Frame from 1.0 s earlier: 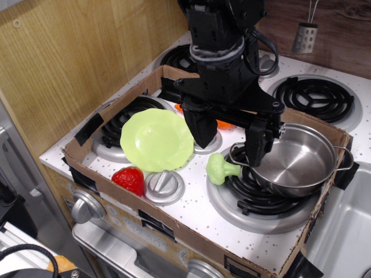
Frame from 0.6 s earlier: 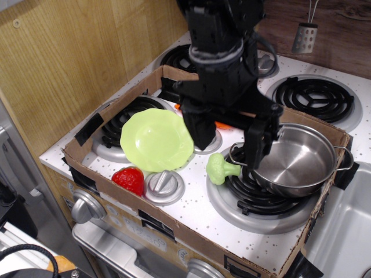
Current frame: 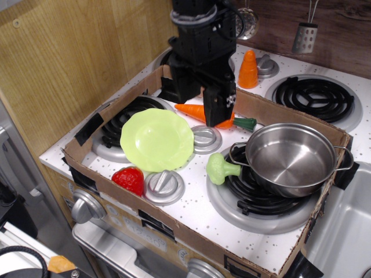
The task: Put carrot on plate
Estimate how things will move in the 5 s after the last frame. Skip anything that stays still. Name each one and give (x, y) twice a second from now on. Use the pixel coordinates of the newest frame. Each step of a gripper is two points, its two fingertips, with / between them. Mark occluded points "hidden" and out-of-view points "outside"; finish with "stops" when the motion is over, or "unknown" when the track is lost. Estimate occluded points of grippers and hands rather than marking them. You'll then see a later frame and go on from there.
orange toy carrot with green stem: (216, 117) (216, 117) (216, 117) (216, 117) (216, 117) (216, 117) (216, 118) (213, 113) (209, 114) (195, 100) (168, 95)
black robot gripper: (183, 102)/(212, 127) (209, 92)/(210, 111) (213, 88)/(208, 109) (218, 92)/(210, 115) (223, 104)/(214, 128) (222, 106)/(213, 128) (220, 108)/(213, 129) (223, 110)/(217, 126) (220, 112)/(213, 127) (206, 101)/(199, 115) (176, 94)/(181, 107)

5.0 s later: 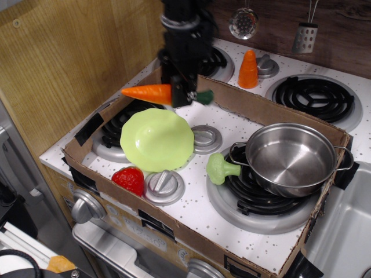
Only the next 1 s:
orange toy carrot with green stem: (168, 95) (157, 117) (159, 136)
black robot gripper: (176, 94)/(181, 107) (157, 115)/(170, 129) (158, 130)/(172, 146)

